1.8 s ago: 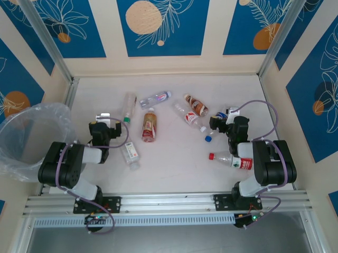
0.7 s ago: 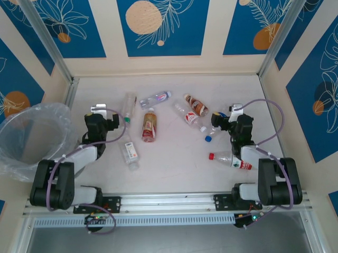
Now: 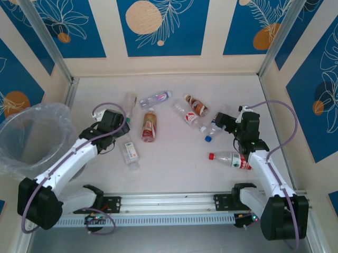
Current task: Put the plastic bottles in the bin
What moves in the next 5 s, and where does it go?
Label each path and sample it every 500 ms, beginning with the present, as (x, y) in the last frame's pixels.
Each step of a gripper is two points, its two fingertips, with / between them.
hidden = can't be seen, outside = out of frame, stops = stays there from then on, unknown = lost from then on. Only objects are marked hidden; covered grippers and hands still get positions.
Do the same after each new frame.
clear bottle with white label: (129, 151) (129, 151) (129, 151) (130, 151) (130, 151) (129, 135) (107, 111) (76, 92) (28, 99) (24, 125) hidden
robot's left gripper: (104, 133)/(122, 125) (120, 148)/(139, 143) (118, 152)/(137, 148) (120, 152)/(135, 149) (122, 151)/(134, 149) (122, 136)/(134, 134) (107, 106)/(120, 104) (65, 95)/(82, 92) (23, 111)/(41, 103) (23, 131)/(36, 121) (40, 147)/(52, 133)
robot's right gripper: (220, 116)/(237, 121) (218, 122)/(235, 128) (215, 122)/(232, 126) (210, 122)/(228, 123) (205, 122)/(223, 122) (197, 124)/(214, 119) (197, 120)/(213, 115) (196, 120)/(213, 114) (193, 116)/(209, 110) (193, 116)/(209, 109) (194, 118)/(211, 111)

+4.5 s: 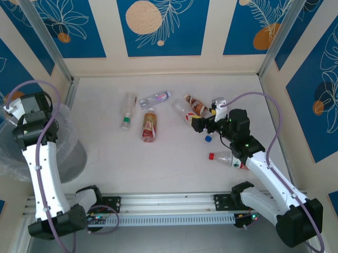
robot's left gripper: (23, 132)/(36, 121) (40, 147)/(52, 133) (39, 147)/(54, 129) (40, 129)/(58, 110) (72, 109)/(91, 98) (107, 101)/(124, 97) (125, 111)/(141, 111) (134, 104)/(150, 107) (135, 103)/(150, 105) (133, 103)/(149, 105) (133, 105)/(149, 108)
robot's right gripper: (193, 116)/(209, 109) (194, 118)/(211, 111) (196, 117)/(213, 112) (204, 121)/(222, 123) (211, 132)/(229, 138) (231, 134)/(243, 150) (243, 142)/(245, 162) (245, 152)/(247, 171) (242, 156)/(243, 173) (242, 156)/(243, 171) (239, 155)/(240, 166)

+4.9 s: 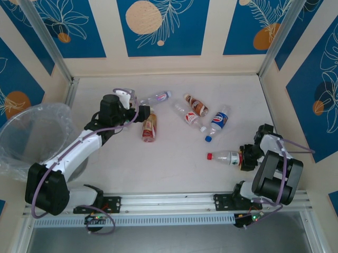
red-capped bottle with red label: (231, 158) (221, 149) (210, 140) (197, 133) (185, 128) (182, 125) (179, 119) (165, 109) (133, 102) (104, 111) (105, 127)
robot's left gripper: (132, 105)/(149, 108) (135, 106)/(151, 109) (156, 118)/(170, 122) (176, 127)/(187, 135) (179, 128)/(189, 134) (182, 127)/(189, 131) (180, 125)/(188, 128) (160, 116)/(169, 117) (127, 109)/(138, 108) (93, 106)/(107, 103) (54, 107)/(72, 100)
robot's right gripper: (241, 156)/(241, 167) (233, 141)/(236, 152) (220, 128)/(225, 138) (195, 116)/(202, 125) (185, 111)/(193, 119) (184, 109)/(196, 119) (190, 101)/(204, 111) (194, 103)/(205, 108) (191, 105)/(201, 109) (186, 106)/(197, 110) (186, 106)/(197, 111)

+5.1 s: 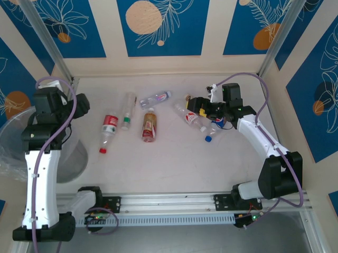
red-capped bottle with red label: (109, 130) (115, 120) (114, 112) (112, 105) (110, 97) (90, 109) (70, 120) (53, 133) (53, 145) stops
robot's left gripper: (62, 106)/(81, 99) (106, 111)/(126, 108) (104, 119)/(119, 115) (112, 122)/(122, 119) (107, 99)/(117, 97) (71, 88)/(85, 85) (18, 114)/(32, 105) (30, 120)/(49, 105) (73, 100)/(93, 90) (124, 102)/(144, 101) (140, 112)/(159, 113)
robot's right gripper: (186, 106)/(198, 111) (188, 107)/(200, 112) (190, 109)/(203, 114) (191, 110)/(204, 115) (191, 110)/(204, 115) (190, 109)/(203, 114) (189, 109)/(202, 114) (189, 110)/(202, 114) (190, 109)/(204, 115) (196, 109)/(209, 118) (203, 111)/(217, 121)

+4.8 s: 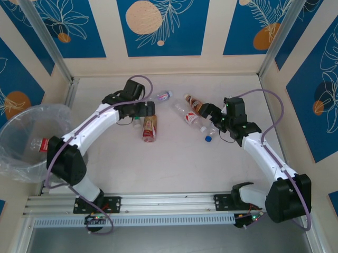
bottle with gold and red label: (149, 126) (150, 126) (151, 126) (151, 126) (152, 125) (151, 121) (151, 112) (139, 100) (105, 96) (67, 96) (25, 111)
robot's left gripper: (132, 111)/(151, 110) (144, 116)/(162, 119) (145, 121)/(162, 123) (143, 128)/(160, 130) (146, 131)/(158, 133) (147, 126)/(159, 128) (147, 118)/(159, 119) (136, 105)/(149, 106) (105, 100)/(119, 97) (61, 105)/(78, 100) (23, 122)/(40, 113)
robot's right gripper: (201, 110)/(215, 119) (204, 112)/(217, 122) (205, 113)/(220, 123) (205, 113)/(220, 123) (205, 115)/(219, 125) (205, 115)/(219, 125) (202, 116)/(216, 124) (199, 116)/(214, 124) (196, 114)/(211, 121) (195, 113)/(210, 120) (193, 113)/(209, 119)

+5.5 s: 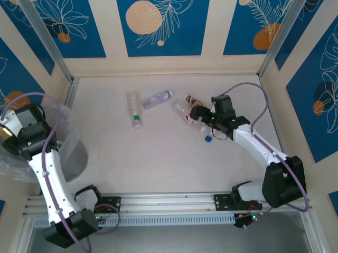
bottle with gold and red label: (13, 139) (12, 143) hidden hidden hidden (37, 156) stops
blue-capped Pepsi bottle: (218, 123) (218, 123) (218, 123) (218, 123) (218, 123) (218, 123) (218, 123) (218, 122) (219, 121) (219, 117) (218, 109)
robot's left gripper: (9, 144)/(23, 132) (5, 153)/(23, 135) (12, 150)/(30, 131) (35, 132)/(53, 114) (65, 111)/(81, 98) (85, 105)/(101, 95) (85, 104)/(101, 95) (85, 105)/(101, 95) (84, 106)/(101, 96) (90, 105)/(107, 96) (118, 104)/(135, 99)
robot's right gripper: (193, 113)/(209, 119) (194, 113)/(209, 119) (194, 113)/(210, 119) (195, 113)/(211, 119) (206, 121)/(222, 128) (205, 136)/(217, 141) (206, 140)/(216, 145) (206, 139)/(216, 143) (209, 140)/(217, 143) (212, 137)/(218, 138) (207, 131)/(213, 132)

